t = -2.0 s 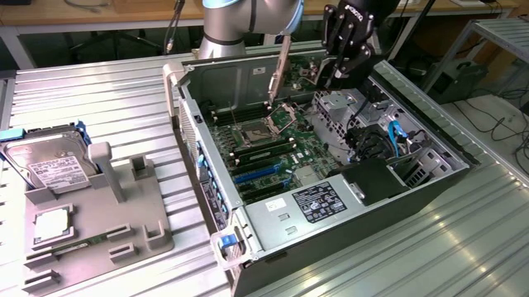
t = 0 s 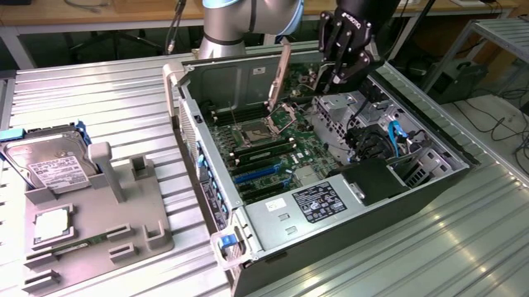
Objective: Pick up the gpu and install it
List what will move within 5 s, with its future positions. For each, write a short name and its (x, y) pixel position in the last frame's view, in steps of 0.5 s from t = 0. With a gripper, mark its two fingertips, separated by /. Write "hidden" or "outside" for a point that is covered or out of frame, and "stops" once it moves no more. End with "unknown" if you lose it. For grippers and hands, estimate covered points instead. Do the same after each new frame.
graphics card with metal bracket: (303, 77) (302, 80) (302, 83) (302, 86) (302, 87) (302, 89) (302, 90) (302, 91) (302, 93) stops
gripper: (324, 84)/(330, 91) (323, 86)/(329, 93) (323, 88)/(328, 95) (322, 89)/(328, 96) (321, 90)/(327, 97) (320, 91)/(327, 98) (320, 91)/(327, 98) (320, 92)/(326, 99) stops

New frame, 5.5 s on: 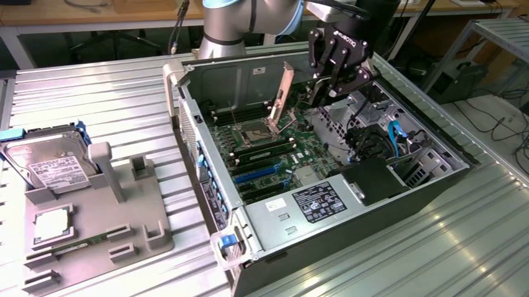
graphics card with metal bracket: (301, 97) (301, 99) (300, 102) (298, 106) (297, 107) (297, 108) (296, 109) stops
gripper: (317, 97)/(324, 104) (317, 99)/(323, 105) (315, 101)/(322, 108) (313, 105)/(320, 112) (312, 107)/(319, 113) (312, 108)/(318, 115) (311, 109)/(317, 116) stops

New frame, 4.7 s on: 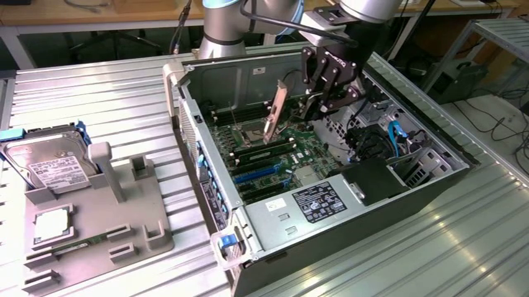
graphics card with metal bracket: (294, 111) (294, 113) (293, 114) (292, 115) (292, 116) (291, 117) (290, 118) (289, 120) (287, 122) stops
gripper: (310, 111)/(316, 118) (309, 112)/(315, 119) (308, 113)/(315, 120) (308, 114)/(314, 121) (307, 115)/(313, 122) (306, 116)/(313, 122) (306, 117)/(312, 124) (304, 120)/(310, 126) (303, 121)/(308, 128) (302, 123)/(307, 130) (301, 125)/(307, 132)

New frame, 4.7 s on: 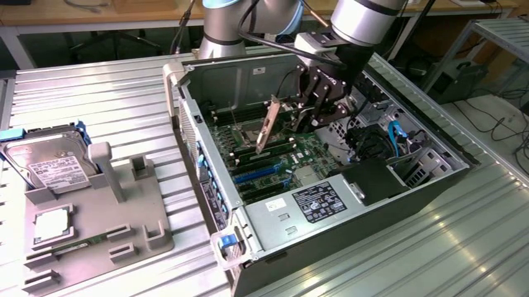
graphics card with metal bracket: (286, 124) (285, 126) (285, 129) (285, 131) (285, 132) (285, 133) (284, 135) (279, 137) (275, 139) (271, 141) (260, 145)
gripper: (301, 124)/(307, 131) (301, 126)/(307, 133) (300, 129)/(306, 136) (301, 131)/(307, 138) (301, 132)/(307, 138) (302, 132)/(307, 139) (302, 133)/(307, 139) (302, 133)/(307, 140) (301, 136)/(306, 142) (294, 140)/(299, 146) (280, 147)/(284, 154)

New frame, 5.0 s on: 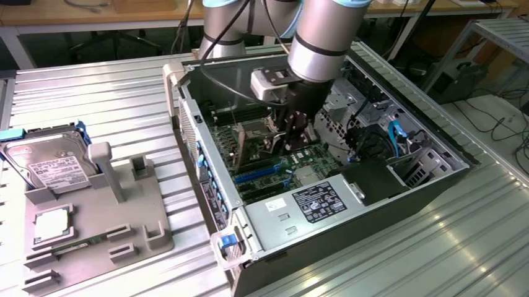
graphics card with metal bracket: (260, 145) (254, 149) (250, 152) (247, 154) (246, 156) (245, 158) stops
gripper: (280, 147)/(284, 154) (275, 150)/(279, 157) (266, 155)/(270, 162) (267, 155)/(271, 162) (266, 157)/(270, 164) (265, 158)/(269, 165) stops

